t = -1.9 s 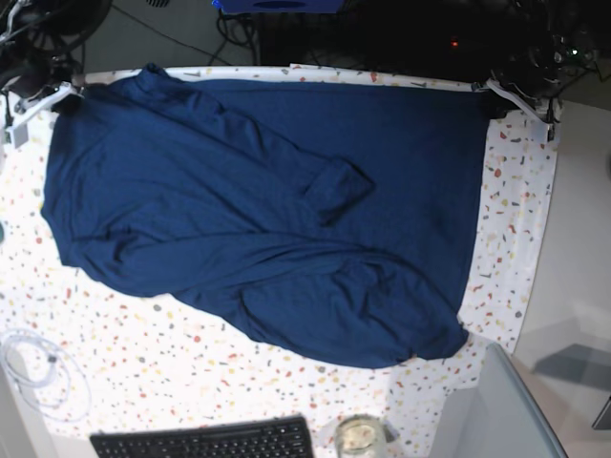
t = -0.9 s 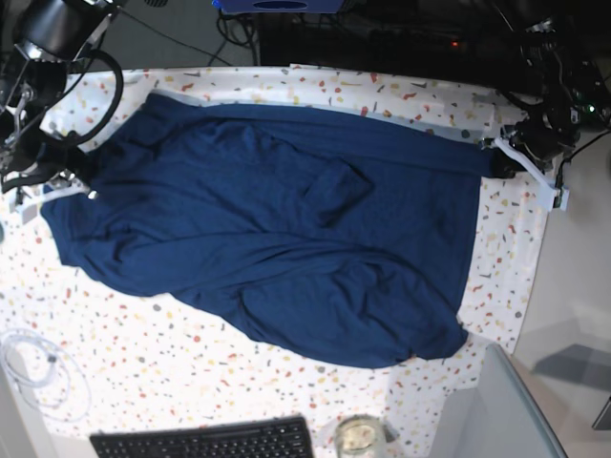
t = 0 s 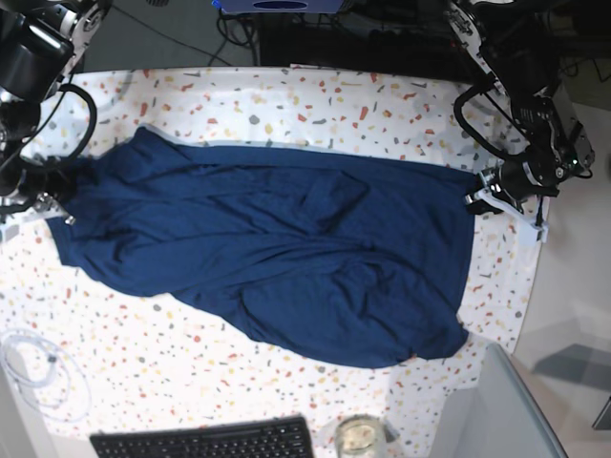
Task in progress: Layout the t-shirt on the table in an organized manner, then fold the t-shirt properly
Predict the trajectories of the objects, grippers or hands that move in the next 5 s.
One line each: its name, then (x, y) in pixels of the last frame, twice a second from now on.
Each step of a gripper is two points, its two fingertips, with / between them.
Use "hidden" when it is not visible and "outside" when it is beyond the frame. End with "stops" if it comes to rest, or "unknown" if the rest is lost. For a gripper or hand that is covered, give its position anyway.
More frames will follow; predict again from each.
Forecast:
dark blue t-shirt: (283, 245) (283, 247) (283, 251) (283, 243) (283, 234) (284, 226) (284, 220) (283, 212) (287, 204) stops
robot's left gripper: (469, 210)/(468, 210) (475, 222)/(474, 222) (477, 228)/(476, 228) (478, 232)/(477, 233) (501, 184)/(500, 185) (538, 167)/(538, 167) (534, 152)/(533, 152) (517, 148)/(516, 148) (536, 137)/(536, 137) (531, 119)/(530, 119) (532, 147)/(532, 147)
robot's right gripper: (65, 199)/(64, 198) (64, 200)/(64, 199) (74, 214)/(73, 213) (69, 217)/(68, 217) (58, 173)/(57, 172) (57, 148)/(56, 148) (61, 145)/(60, 144) (65, 124)/(64, 123) (56, 131)/(56, 131) (75, 108)/(74, 108) (68, 140)/(67, 140)

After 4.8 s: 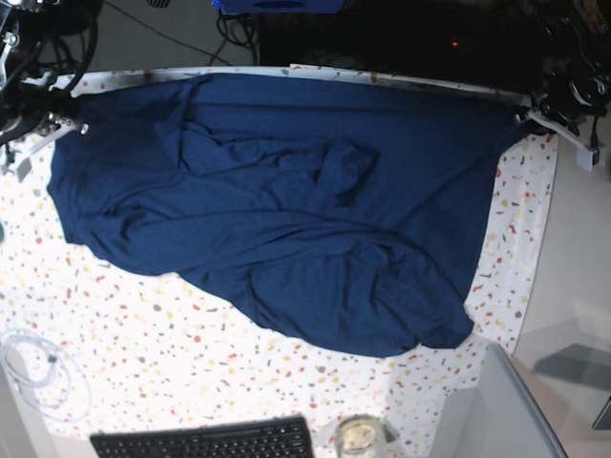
dark blue t-shirt: (288, 202) (293, 211) (297, 220) (297, 224) stops
robot's left gripper: (532, 131)/(531, 131) (525, 160)/(525, 161) (507, 184)/(507, 184) (506, 193)/(506, 193) (498, 197)/(497, 197) (500, 200)/(500, 200) (503, 198)/(495, 203) (544, 173)/(516, 192) (500, 134)/(469, 145) (496, 151)/(467, 165) (461, 160)/(460, 160)
robot's right gripper: (69, 120)/(68, 120) (75, 157)/(75, 156) (70, 177)/(69, 176) (78, 188)/(77, 187) (76, 199)/(75, 198) (77, 199)/(76, 198) (81, 215)/(58, 199) (63, 188)/(37, 178) (81, 166)/(44, 155) (92, 160)/(65, 139) (81, 181)/(62, 157)

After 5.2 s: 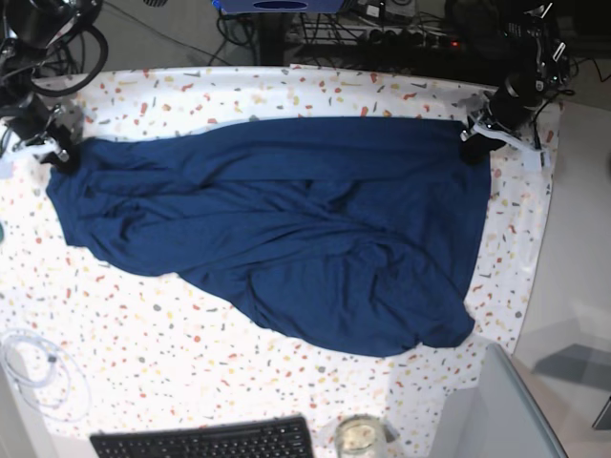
dark blue t-shirt: (294, 227) (299, 203) (301, 198) (301, 196) (301, 196) (301, 196) (296, 198) stops
robot's left gripper: (468, 158)/(466, 158) (482, 143)/(481, 143) (485, 141)/(484, 141) (548, 132)/(526, 144) (553, 110)/(532, 123) (553, 109)/(531, 121) (552, 109)/(531, 121) (553, 111)/(531, 123) (453, 164)/(452, 164) (435, 153)/(434, 153) (459, 146)/(459, 146)
robot's right gripper: (68, 172)/(64, 168) (64, 133)/(63, 132) (66, 128)/(58, 122) (70, 176)/(38, 171) (153, 245)/(119, 256) (137, 246)/(137, 246) (119, 287)/(119, 287) (84, 312)/(84, 312) (202, 243)/(165, 275) (254, 239)/(231, 265) (256, 250)/(237, 267)

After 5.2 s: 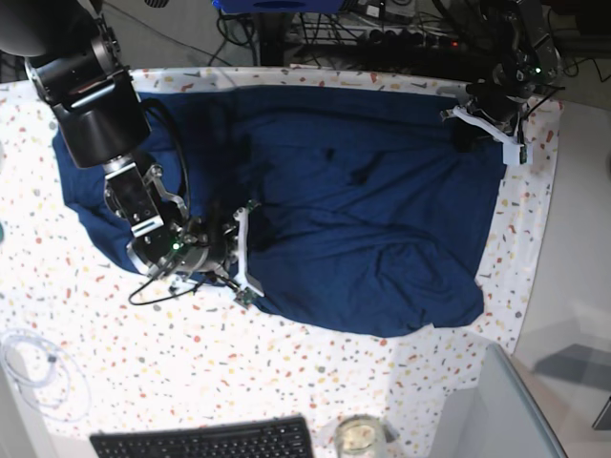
robot's left gripper: (458, 146)/(458, 146) (459, 146)/(459, 146) (460, 146)/(459, 146) (467, 143)/(467, 143) (468, 144)/(467, 144) (468, 144)/(467, 144) (468, 143)/(467, 143) (467, 143)/(467, 143) (480, 136)/(480, 136) stops
robot's right gripper: (244, 259)/(244, 259) (201, 300)/(200, 301) (89, 401)/(88, 401) (138, 308)/(99, 326) (160, 261)/(129, 275) (130, 294)/(129, 294) (129, 290)/(90, 295) (137, 286)/(115, 288) (123, 289)/(120, 290) (139, 279)/(117, 279) (129, 285)/(128, 285)

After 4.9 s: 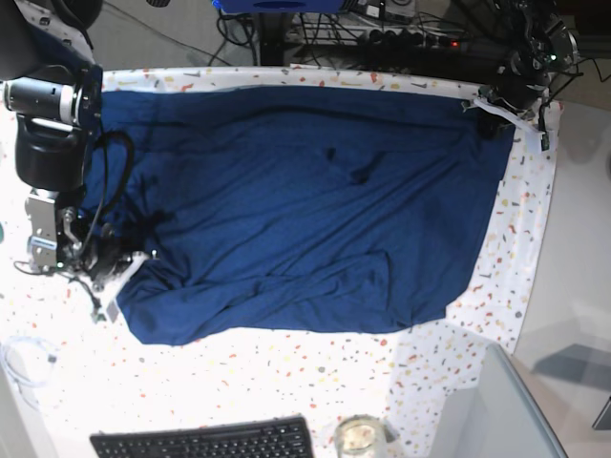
dark blue t-shirt: (284, 206) (284, 207) (280, 208) (282, 208) (281, 208) (283, 205) (286, 199) (288, 195) (288, 193) (288, 188) (288, 186)
robot's left gripper: (482, 136)/(482, 136) (482, 136)/(482, 136) (482, 137)/(482, 137) (496, 147)/(496, 147) (476, 222)/(476, 222) (471, 194)/(470, 194) (501, 164)/(500, 164) (516, 212)/(516, 212) (498, 204)/(498, 204) (514, 185)/(513, 185) (560, 183)/(560, 183)
robot's right gripper: (135, 273)/(134, 273) (113, 321)/(112, 321) (112, 350)/(111, 350) (110, 312)/(77, 317) (82, 242)/(82, 242) (74, 213)/(74, 213) (60, 185)/(60, 185) (69, 221)/(69, 221) (107, 230)/(107, 230) (96, 201)/(95, 201) (244, 220)/(224, 235)

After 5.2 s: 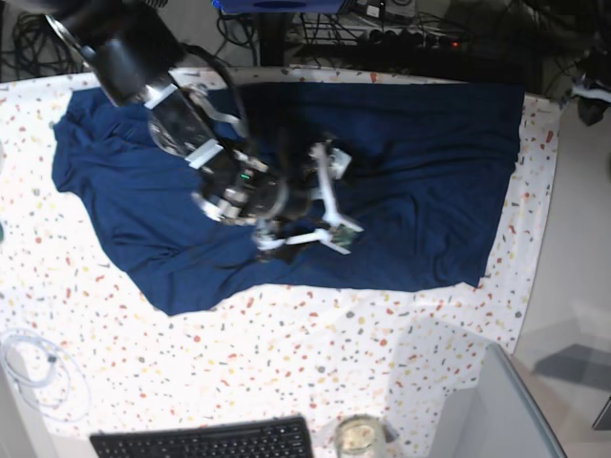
dark blue t-shirt: (288, 186) (288, 186) (288, 186) (288, 186) (288, 186) (288, 186) (288, 186) (287, 188) (283, 192) (280, 196) (279, 196)
robot's left gripper: (586, 124)/(586, 124) (602, 99)/(602, 99) (588, 107)/(587, 108) (496, 185)/(496, 185) (439, 210)/(417, 214) (418, 216)/(395, 221) (411, 232)/(410, 232) (378, 315)/(378, 315) outside outside outside
robot's right gripper: (350, 190)/(318, 236) (351, 219)/(322, 252) (342, 240)/(342, 240) (254, 267)/(253, 267) (163, 240)/(163, 240) (165, 230)/(164, 230) (165, 230)/(164, 230) (172, 207)/(171, 207) (185, 212)/(185, 212) (205, 264)/(204, 264) (167, 275)/(167, 275)

